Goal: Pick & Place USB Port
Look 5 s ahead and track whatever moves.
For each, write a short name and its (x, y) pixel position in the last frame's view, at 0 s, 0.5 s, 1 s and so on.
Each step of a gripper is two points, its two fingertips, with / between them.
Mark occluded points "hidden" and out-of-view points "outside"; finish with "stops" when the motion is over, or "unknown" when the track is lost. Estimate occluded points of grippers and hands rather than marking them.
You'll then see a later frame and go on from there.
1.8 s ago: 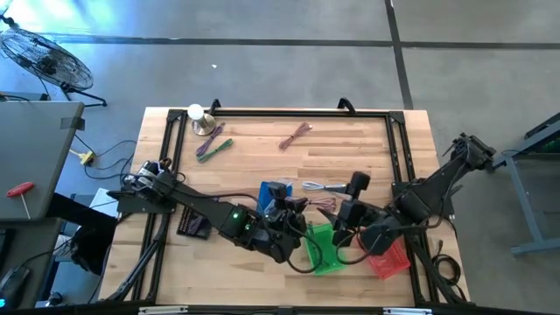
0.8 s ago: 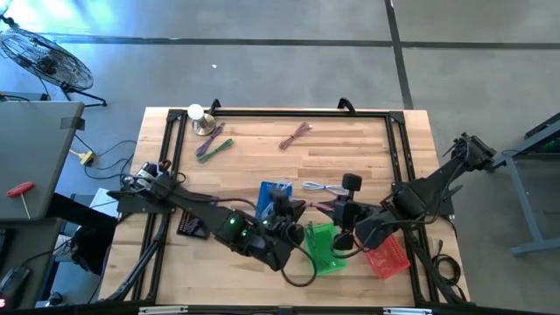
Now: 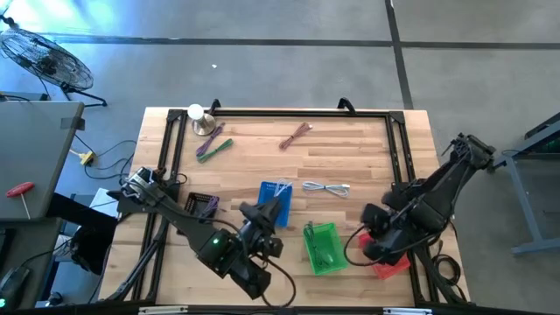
robot's left gripper: (280, 196)/(282, 201) (282, 193)/(282, 201) (273, 194)/(274, 203) (272, 199)/(273, 208) (270, 206)/(270, 216) (270, 206)/(270, 216) (270, 206)/(270, 216) (264, 205)/(264, 215) (252, 181)/(254, 191) (245, 158)/(247, 168) (245, 152)/(246, 162)
robot's right gripper: (368, 228)/(369, 226) (399, 249)/(400, 247) (399, 254)/(400, 252) (393, 261)/(394, 258) (389, 260)/(390, 258) (391, 265)/(391, 263) (385, 260)/(390, 249) (369, 236)/(372, 223) (332, 188)/(333, 177) (330, 179)/(329, 171) (330, 190)/(328, 182)

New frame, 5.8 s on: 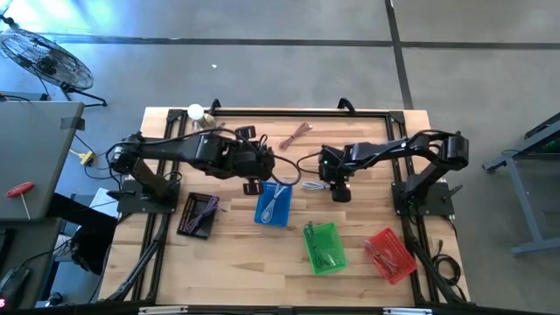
white cable bundle: (326, 188) (325, 185) (329, 185) (337, 191) (338, 200) (331, 202) (323, 200) (320, 198) (308, 187) (296, 176) (285, 176)
robot's left gripper: (263, 151)/(265, 161) (267, 151)/(268, 161) (279, 164)/(279, 174) (311, 172)/(311, 182) (320, 179)/(316, 189) (325, 189)/(321, 199) (323, 193)/(319, 203) (324, 192)/(321, 199) (323, 194)/(323, 194) (319, 181)/(319, 181) (271, 174)/(271, 174)
robot's right gripper: (329, 190)/(329, 182) (328, 185)/(328, 184) (327, 187)/(327, 187) (341, 191)/(341, 191) (340, 201)/(340, 201) (332, 201)/(332, 201) (324, 198)/(324, 198) (324, 198)/(324, 198) (324, 199)/(324, 197) (329, 191)/(330, 179) (336, 184)/(339, 172)

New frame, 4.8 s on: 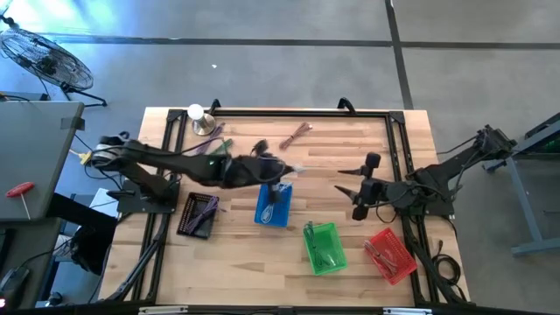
white cable bundle: (289, 169) (279, 186) (274, 198) (275, 199) (277, 201) (278, 203) stops
robot's left gripper: (294, 168)/(294, 168) (266, 191)/(266, 191) (275, 199)/(275, 199) (275, 201)/(275, 201) (277, 202)/(277, 202) (277, 207)/(277, 207) (276, 207)/(278, 209) (274, 194)/(280, 201) (264, 172)/(269, 180) (233, 157)/(239, 162) (213, 144)/(219, 149)
robot's right gripper: (335, 186)/(338, 173) (338, 181)/(341, 169) (337, 187)/(339, 177) (338, 193)/(339, 183) stops

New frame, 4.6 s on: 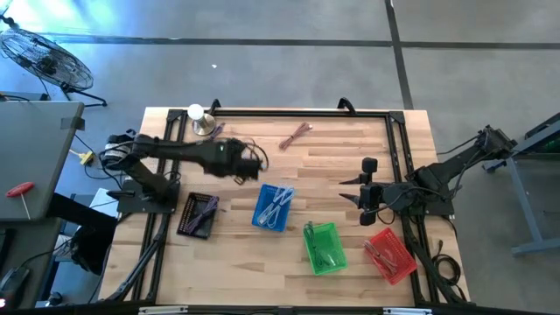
green cable bundle: hidden (215, 151) (215, 151) (215, 151) (215, 151) (214, 149) (214, 149) (214, 149) (215, 150) (244, 146) (267, 181)
robot's left gripper: (224, 155)/(230, 160) (213, 144)/(219, 149) (214, 137)/(220, 142) (211, 152)/(216, 156) (213, 151)/(219, 155) (210, 145)/(216, 149) (209, 144)/(215, 148) (207, 147)/(213, 151) (210, 150)/(211, 150) (236, 142)/(236, 142) (269, 176)/(269, 176)
robot's right gripper: (339, 194)/(339, 185) (339, 194)/(339, 185) (339, 195)/(340, 185) (340, 194)/(340, 185) (339, 195)/(340, 185) (339, 195)/(340, 185) (339, 195)/(339, 186) (339, 197)/(339, 188) (339, 197)/(339, 188) (337, 197)/(337, 188) (333, 213)/(330, 202)

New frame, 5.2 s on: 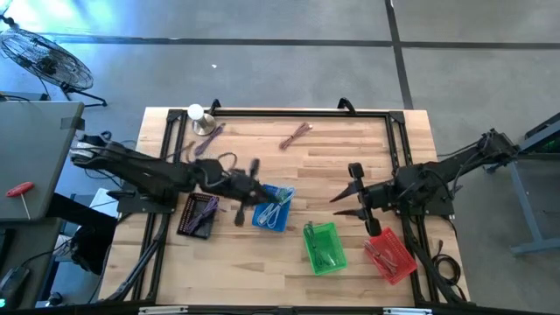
green cable bundle: (275, 206) (280, 209) (285, 212) (286, 213) (285, 215) (284, 214) (284, 210) (287, 212) (307, 210) (327, 221) (329, 245)
robot's left gripper: (280, 198)/(280, 198) (295, 214)/(295, 214) (297, 212)/(297, 212) (298, 211)/(298, 211) (298, 211)/(298, 211) (298, 210)/(298, 210) (299, 211)/(299, 211) (299, 208)/(299, 209) (300, 204)/(299, 210) (293, 221)/(288, 229) (291, 224)/(285, 232)
robot's right gripper: (333, 214)/(330, 204) (313, 216)/(310, 206) (308, 218)/(304, 208) (299, 222)/(295, 212) (292, 221)/(291, 220) (292, 220)/(288, 211) (290, 213)/(287, 203) (290, 207)/(289, 207) (304, 206)/(304, 205) (327, 220)/(327, 220) (332, 248)/(331, 248)

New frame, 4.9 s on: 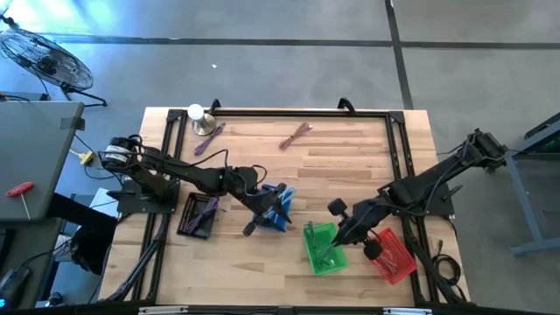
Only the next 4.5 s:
green cable bundle: (330, 248) (324, 235) (320, 238) (317, 244) stops
robot's left gripper: (291, 224)/(285, 232) (298, 204)/(295, 213) (287, 176)/(289, 184) (283, 181)/(285, 190) (280, 184)/(281, 193) (281, 182)/(282, 190) (263, 161)/(265, 170) (226, 136)/(230, 144) (198, 136)/(211, 143) (193, 142)/(206, 149)
robot's right gripper: (334, 245)/(333, 245) (323, 238)/(323, 237) (316, 237)/(316, 237) (312, 245)/(313, 245) (313, 251)/(315, 247) (313, 250)/(316, 243) (318, 241)/(319, 234) (316, 230)/(317, 224) (311, 226)/(312, 219) (311, 223)/(311, 217)

